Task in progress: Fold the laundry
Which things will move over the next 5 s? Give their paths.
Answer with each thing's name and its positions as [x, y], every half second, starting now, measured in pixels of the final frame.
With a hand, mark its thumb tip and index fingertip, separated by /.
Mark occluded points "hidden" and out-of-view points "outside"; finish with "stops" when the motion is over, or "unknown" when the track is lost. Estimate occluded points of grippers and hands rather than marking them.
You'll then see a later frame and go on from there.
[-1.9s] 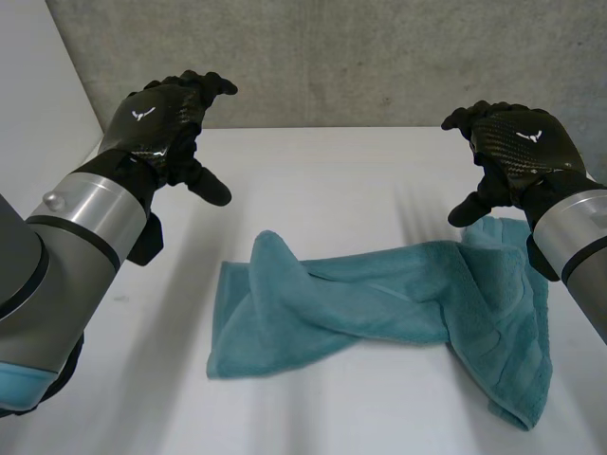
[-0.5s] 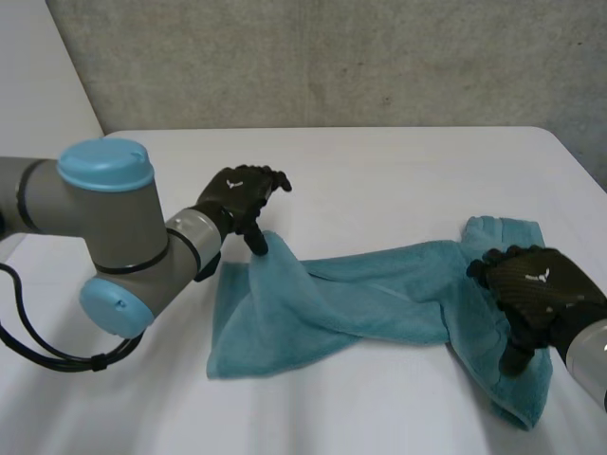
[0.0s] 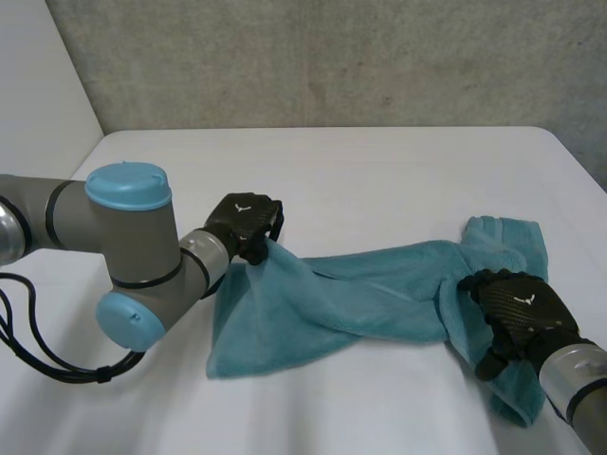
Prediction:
teal towel: [392, 307] [368, 242] [346, 156] [344, 224] [342, 238] [340, 239] [339, 242] [340, 243] [340, 245] [340, 248] [341, 256]
left robot hand: [260, 257]/[274, 237] [239, 156]/[249, 136] [180, 150]/[191, 128] [189, 213]/[200, 187] [189, 236]/[201, 209] [187, 248]/[199, 221] [186, 255]/[197, 227] [186, 261]/[197, 236] [184, 268]/[196, 242] [182, 273]/[195, 247] [182, 274]/[196, 247]
right robot hand: [482, 373]/[460, 286] [526, 185]/[511, 156] [462, 147]/[438, 112] [451, 265]/[430, 192] [460, 296]/[451, 229] [473, 306]/[480, 254] [465, 317]/[465, 264] [459, 304]/[473, 268] [464, 306]/[469, 262] [474, 310]/[465, 257] [494, 300]/[476, 259]

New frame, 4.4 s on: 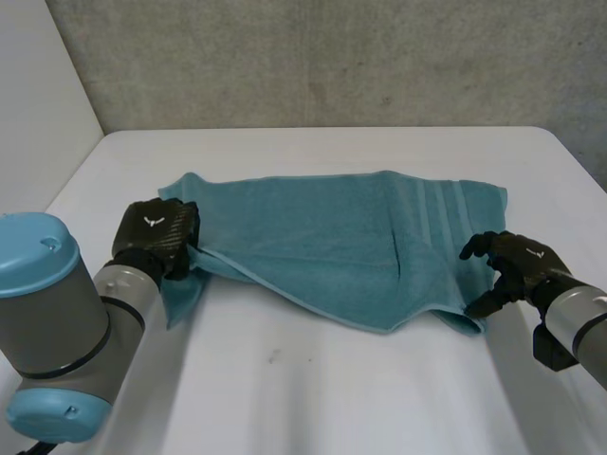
teal towel: [340, 246] [341, 254] [342, 262] [342, 257] [330, 168] [333, 191] [340, 234] [341, 230] [339, 231] stops
left robot hand: [182, 273]/[194, 246] [182, 274]/[196, 247] [182, 274]/[197, 248] [185, 242]/[200, 217] [179, 170]/[190, 147] [172, 224]/[185, 199] [175, 276]/[190, 245] [179, 298]/[196, 258] [169, 288]/[185, 252] [160, 277]/[174, 247] [150, 267]/[163, 242]
right robot hand: [469, 312]/[463, 257] [490, 302]/[474, 259] [510, 292]/[485, 261] [518, 248]/[492, 227] [487, 170]/[465, 139] [470, 248]/[451, 206] [483, 293]/[475, 258] [512, 277]/[513, 257] [524, 254]/[524, 235] [536, 231]/[535, 213] [547, 209]/[546, 191]

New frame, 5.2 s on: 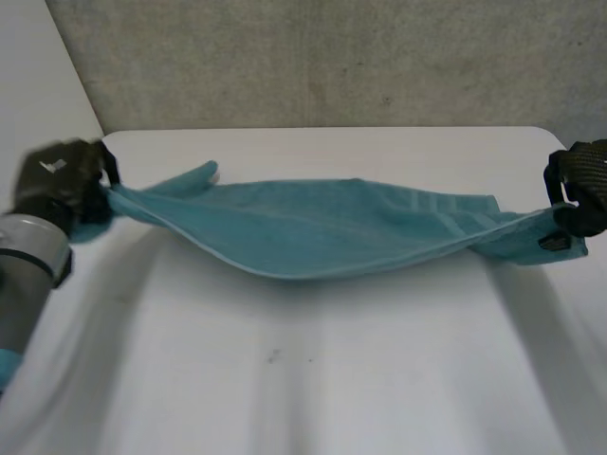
teal towel: [332, 226] [351, 131] [370, 37] [351, 133] [327, 265] [345, 266] [354, 248] [346, 252] [345, 253] [356, 254] [370, 256]
left robot hand: [104, 216]/[116, 183] outside outside outside [100, 288]/[119, 259] [145, 241]/[159, 218] [176, 223]/[188, 194] [165, 213]/[187, 151] [149, 212]/[173, 135] [140, 214]/[160, 140] [130, 213]/[147, 142]
right robot hand: [559, 217]/[556, 202] outside outside outside [573, 301]/[533, 261] [525, 252]/[493, 218] [495, 211]/[476, 173] [518, 223]/[496, 158] [542, 253]/[517, 180] outside outside

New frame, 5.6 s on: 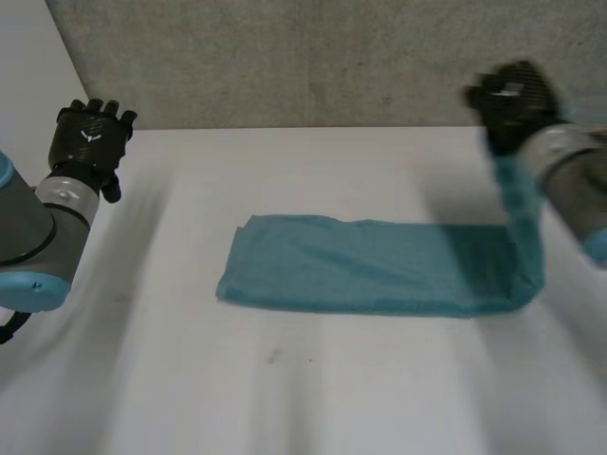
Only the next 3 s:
teal towel: [403, 261] [369, 264] [344, 266] [354, 266] [339, 278] [328, 282] [329, 284]
left robot hand: [114, 197]/[132, 116] [195, 225]/[221, 140] [257, 248]/[288, 161] [236, 253]/[265, 165] [230, 245]/[254, 151] [275, 240]/[292, 145] [288, 307]/[296, 228]
right robot hand: [498, 147]/[471, 98] [448, 217]/[423, 153] [410, 267]/[386, 194] [419, 232]/[392, 175] [347, 233]/[315, 176] [343, 256]/[316, 169] [357, 302]/[339, 237]

